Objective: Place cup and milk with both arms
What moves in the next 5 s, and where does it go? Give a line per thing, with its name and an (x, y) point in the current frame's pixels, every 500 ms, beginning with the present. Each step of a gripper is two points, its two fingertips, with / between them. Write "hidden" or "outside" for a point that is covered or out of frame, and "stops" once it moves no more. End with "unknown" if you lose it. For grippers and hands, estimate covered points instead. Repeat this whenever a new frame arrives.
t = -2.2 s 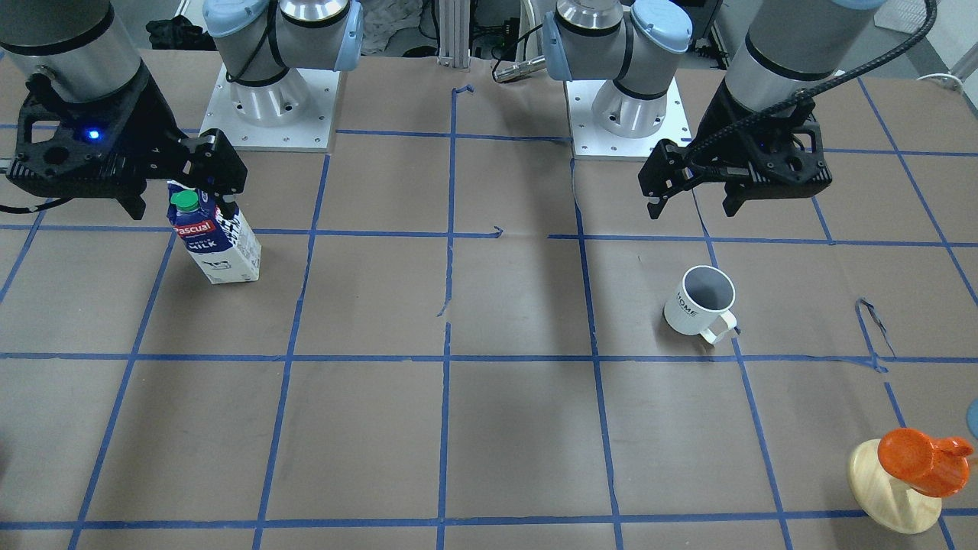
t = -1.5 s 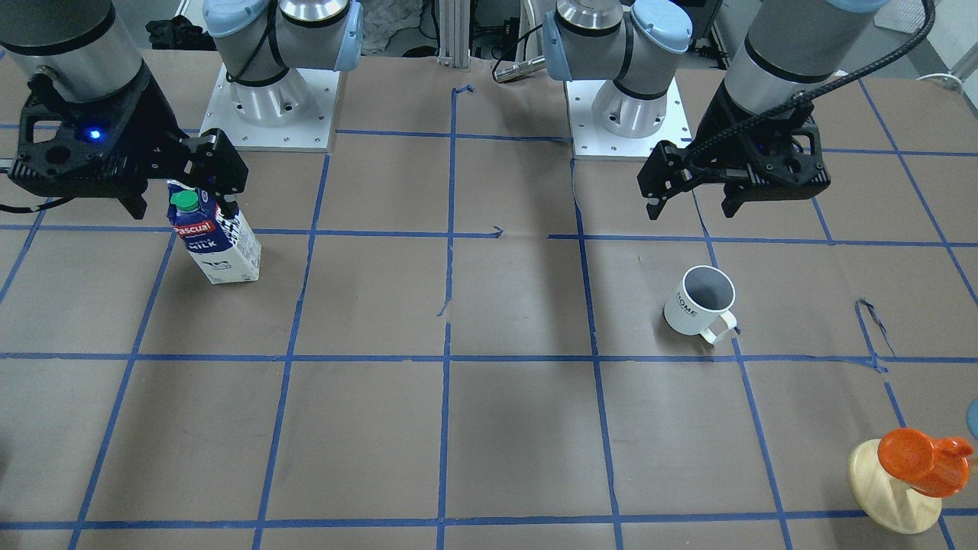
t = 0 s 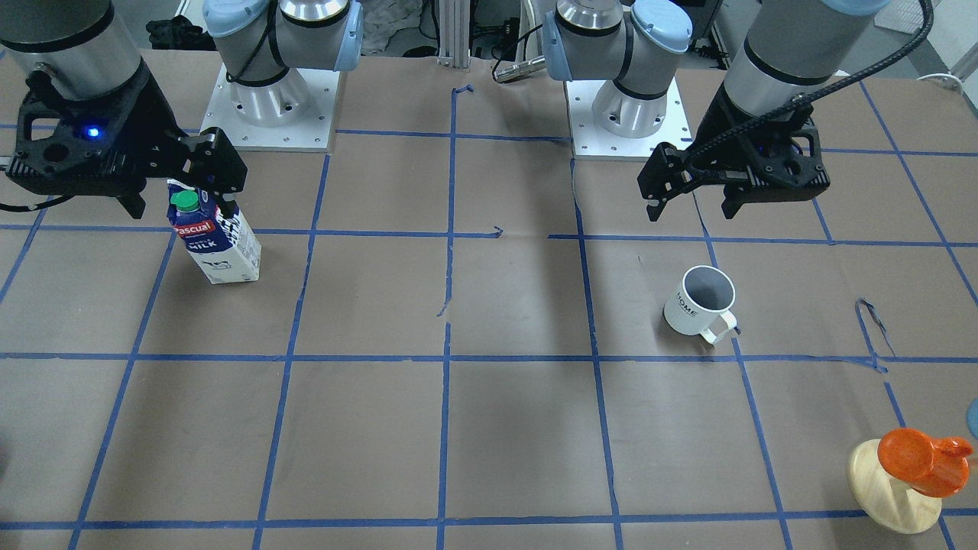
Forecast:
white mug: (701, 304) (701, 304) (701, 304) (701, 304) (701, 304) (701, 304) (701, 304) (701, 304) (701, 305) (701, 307) (671, 322)
robot's left gripper: (722, 214)/(653, 217) (721, 214)/(653, 217) (723, 215)/(655, 219) (746, 222)/(679, 229) (803, 246)/(739, 253) (792, 255)/(738, 262) (762, 267)/(713, 274) (752, 277)/(705, 284) (737, 286)/(708, 291) (722, 292)/(720, 292) (733, 300)/(731, 301)

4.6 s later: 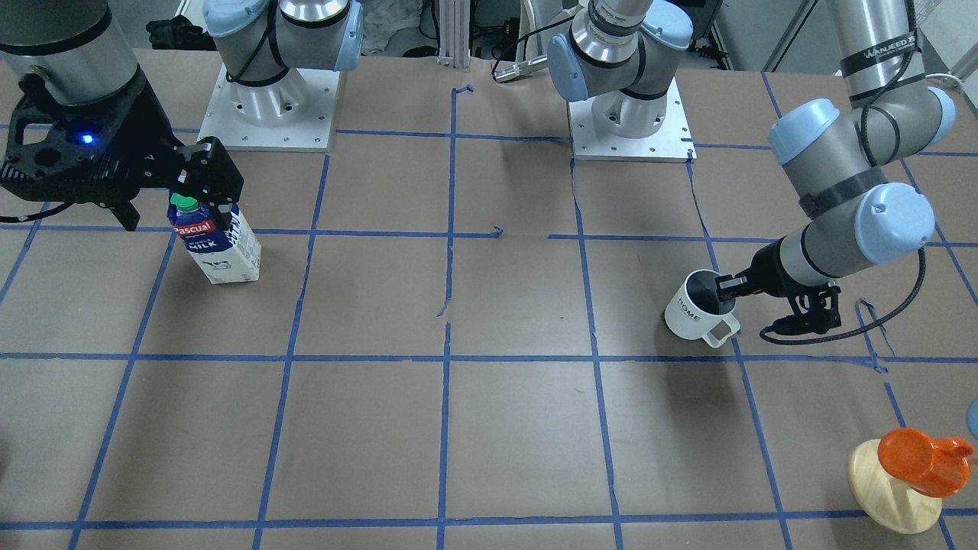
white mug: (701, 307) (664, 326) (626, 345) (588, 364) (540, 369) (491, 372) (464, 374) stops
robot's left gripper: (723, 294)/(721, 294) (735, 302)/(733, 303) (693, 325)/(691, 326) (607, 340)/(605, 342) (521, 350)/(519, 353) (478, 347)/(477, 350) (473, 349)/(471, 353) (493, 330)/(462, 370) (601, 326)/(547, 360) (722, 307)/(658, 333) (727, 285)/(664, 308)
robot's right gripper: (223, 224)/(138, 224) (224, 224)/(138, 224) (224, 225)/(139, 225) (224, 226)/(139, 225) (225, 226)/(140, 226) (225, 226)/(140, 226) (225, 226)/(140, 226) (219, 225)/(134, 227) (211, 202)/(133, 213) (205, 195)/(135, 204) (227, 204)/(166, 212)

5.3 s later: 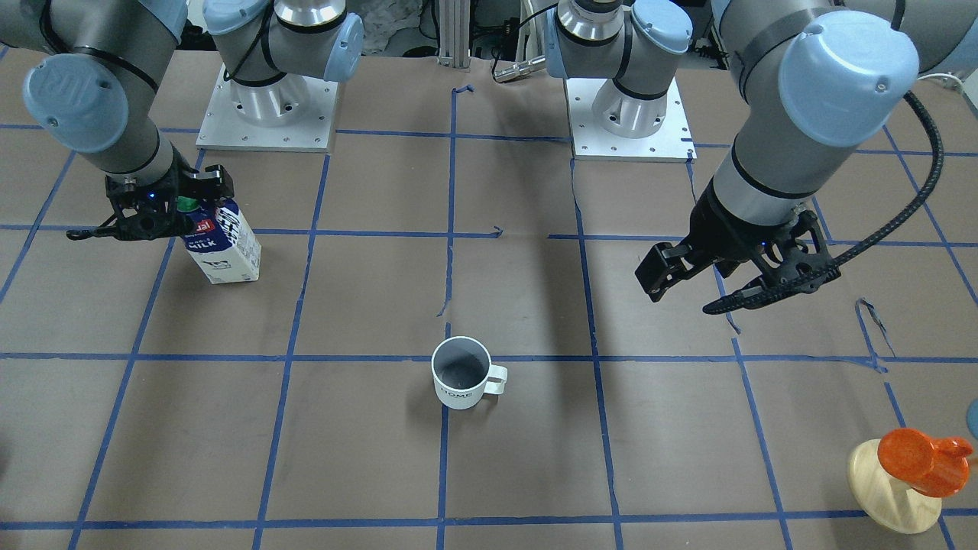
milk carton with green cap: (217, 238) (208, 250) (200, 263) (226, 297) (288, 353) (342, 361) (393, 358) (402, 358) stops
robot's left gripper: (718, 272)/(655, 295) (727, 261)/(664, 284) (726, 254)/(660, 272) (723, 255)/(651, 258) (728, 249)/(655, 249) stops
robot's right gripper: (220, 202)/(163, 207) (203, 202)/(177, 205) (196, 209)/(172, 211) (203, 255)/(177, 258) (285, 315)/(258, 316) (381, 318)/(355, 317) (410, 319)/(385, 318) (416, 321)/(375, 320) (408, 325)/(357, 324) (346, 275)/(268, 271) (305, 208)/(225, 203)

